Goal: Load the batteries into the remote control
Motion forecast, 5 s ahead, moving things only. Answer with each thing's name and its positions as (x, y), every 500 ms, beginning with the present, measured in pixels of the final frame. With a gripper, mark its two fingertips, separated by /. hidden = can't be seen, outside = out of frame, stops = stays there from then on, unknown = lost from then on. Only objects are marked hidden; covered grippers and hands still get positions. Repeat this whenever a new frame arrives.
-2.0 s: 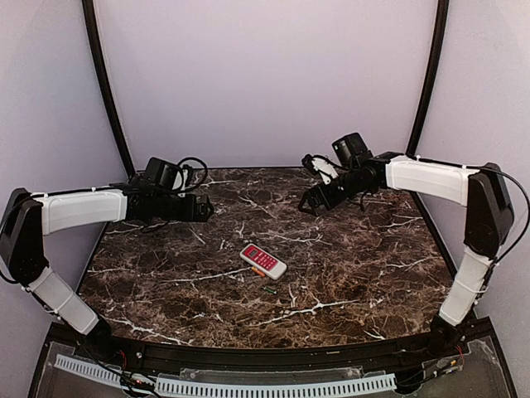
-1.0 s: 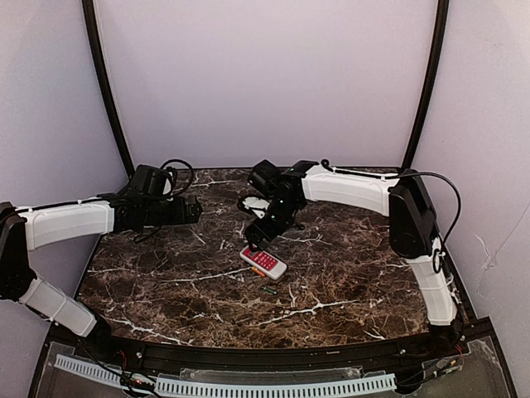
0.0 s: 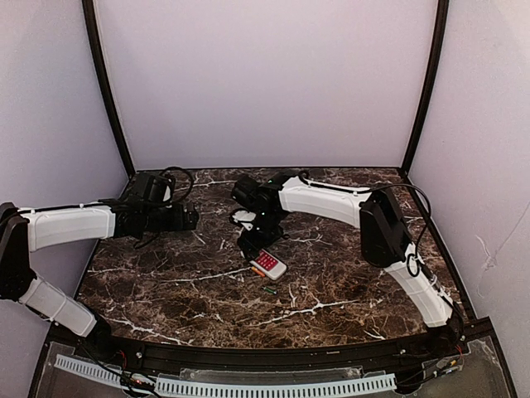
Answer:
white remote control with red keypad: (263, 261) (270, 261) (279, 222) (276, 182) (268, 174) (265, 172) (258, 164) (276, 189) (286, 199) (289, 200) (293, 199)
robot's left gripper: (169, 219)/(198, 216) (168, 219)/(198, 216) (173, 213)/(202, 210) (217, 195)/(239, 197) (250, 188)/(268, 193) (259, 186)/(268, 187) (245, 177)/(250, 180) (266, 200)/(269, 205) (268, 200)/(269, 204) (272, 198)/(272, 203) (275, 197)/(275, 201)
robot's right gripper: (248, 260)/(265, 246) (252, 260)/(264, 250) (273, 236)/(285, 228) (263, 156)/(277, 153) (258, 165)/(273, 165) (258, 159)/(273, 159) (278, 138)/(303, 140) (295, 162)/(317, 166) (302, 187)/(314, 198) (302, 194)/(308, 205) (300, 199)/(301, 205)

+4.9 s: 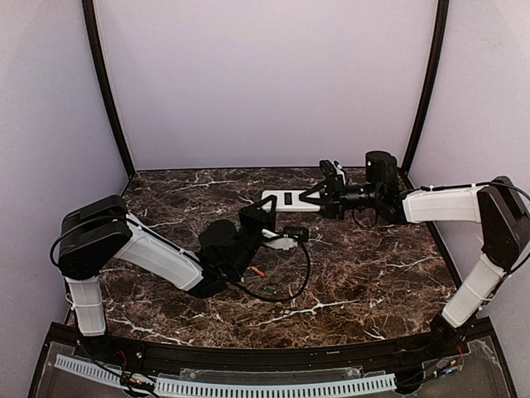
white remote control with red keypad: (291, 201) (301, 190) (305, 185) (302, 186) (297, 189) stops
small white battery cover: (270, 200) (280, 189) (284, 184) (280, 186) (274, 189) stops
robot's left gripper: (275, 197)/(275, 202) (274, 195)/(275, 213) (241, 183)/(261, 210) (229, 170)/(249, 181) (259, 189)/(268, 190) (265, 188)/(270, 187) (266, 189)/(268, 188) (268, 187)/(269, 186) (267, 191)/(269, 190) (267, 194)/(274, 191) (269, 193)/(276, 191)
robot's right gripper: (300, 199)/(301, 205) (306, 194)/(306, 198) (314, 182)/(314, 185) (317, 186)/(317, 187) (306, 190)/(306, 191) (301, 192)/(301, 192) (301, 192)/(301, 193) (305, 188)/(305, 189) (306, 192)/(306, 193) (305, 190)/(305, 192) (301, 190)/(302, 191)

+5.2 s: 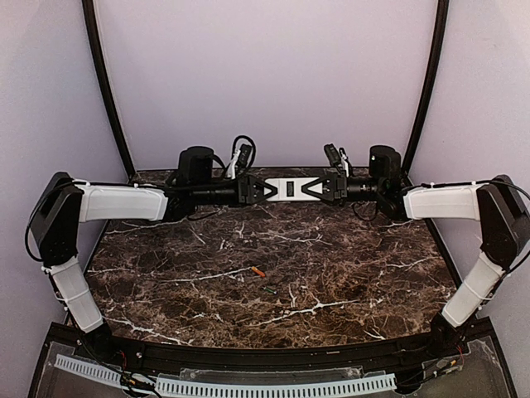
robot's left gripper: (269, 193)/(275, 191) (267, 190)/(269, 189) (263, 195)/(267, 194) (247, 199)/(258, 193) (262, 192)/(270, 188) (266, 193)/(269, 191) (268, 188)/(269, 186) (267, 193)/(269, 192) (258, 196)/(267, 191) (262, 196)/(274, 192) (263, 199)/(271, 196)

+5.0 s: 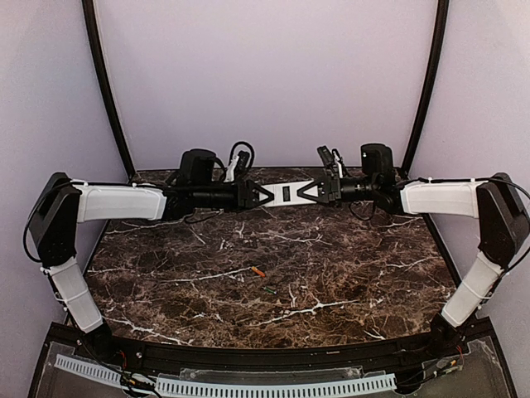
white remote control with red keypad: (289, 193) (294, 199) (299, 206) (302, 219) (302, 244) (306, 246) (311, 244) (319, 243) (326, 242) stops
small white battery cover: (267, 196) (252, 213) (234, 234) (224, 250) (224, 258) stops
robot's left gripper: (263, 200)/(271, 197) (262, 200)/(265, 198) (237, 215)/(238, 215) (223, 247)/(226, 246) (210, 255)/(223, 250) (211, 232)/(228, 237) (250, 260)/(253, 277) (259, 262)/(256, 277) (265, 264)/(262, 272) (264, 270)/(261, 276) (263, 273)/(262, 275)
robot's right gripper: (297, 193)/(298, 195) (298, 195)/(299, 197) (311, 196)/(313, 198) (308, 215)/(309, 216) (308, 242)/(310, 244) (311, 248)/(312, 249) (319, 243)/(321, 243) (327, 241)/(329, 242) (333, 241)/(335, 241) stops

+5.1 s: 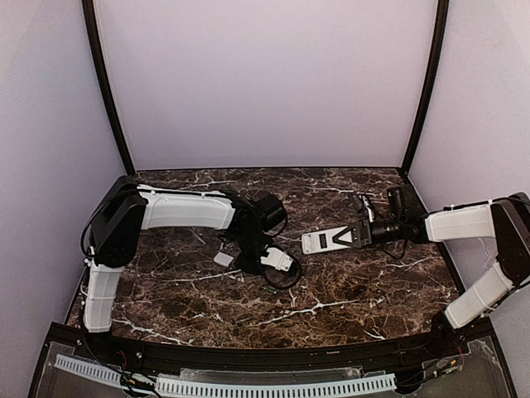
white remote control with red keypad: (327, 240) (312, 221) (296, 202) (278, 202) (274, 197) (273, 195) (274, 196) stops
robot's left gripper: (263, 271)/(262, 274) (263, 231)/(263, 234) (254, 180)/(256, 182) (250, 178)/(252, 179) (247, 174)/(249, 175) (250, 181)/(252, 182) (250, 184)/(252, 185) (251, 180)/(253, 181) (251, 185)/(254, 186) (253, 185)/(255, 186) (253, 186)/(258, 188)
robot's right gripper: (334, 239)/(336, 239) (330, 219)/(331, 219) (306, 202)/(306, 203) (286, 204)/(287, 205) (283, 199)/(283, 200) (282, 197)/(282, 198) (282, 199)/(283, 201) (283, 197)/(284, 198) stops

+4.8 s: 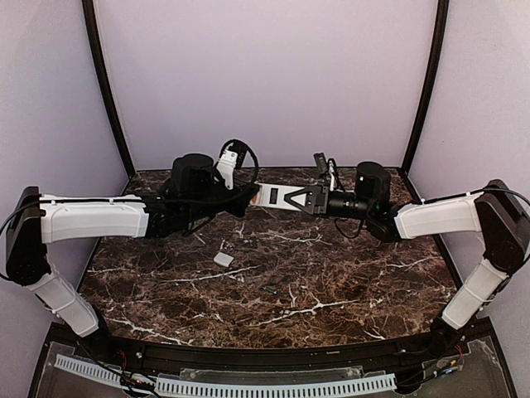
white remote control with red keypad: (277, 197) (278, 197) (278, 199) (279, 203) (284, 217) (284, 229) (282, 235) (280, 237) stops
orange battery: (254, 196) (257, 197) (256, 198) (256, 202) (260, 217) (259, 231) (256, 238) (254, 241) (254, 242) (254, 244) (255, 247)
robot's left gripper: (254, 186)/(256, 187) (252, 187)/(258, 189) (247, 188)/(258, 191) (242, 187)/(261, 196) (236, 181)/(252, 199) (241, 217)/(244, 235) (249, 229)/(251, 243) (249, 225)/(251, 238) (252, 224)/(253, 234) (254, 231)/(255, 237) (257, 236)/(257, 237)
robot's right gripper: (285, 198)/(286, 199) (286, 199)/(287, 200) (285, 201)/(287, 202) (285, 204)/(286, 205) (294, 219)/(295, 220) (294, 229)/(295, 230) (291, 234)/(291, 235) (289, 236)/(289, 236) stops

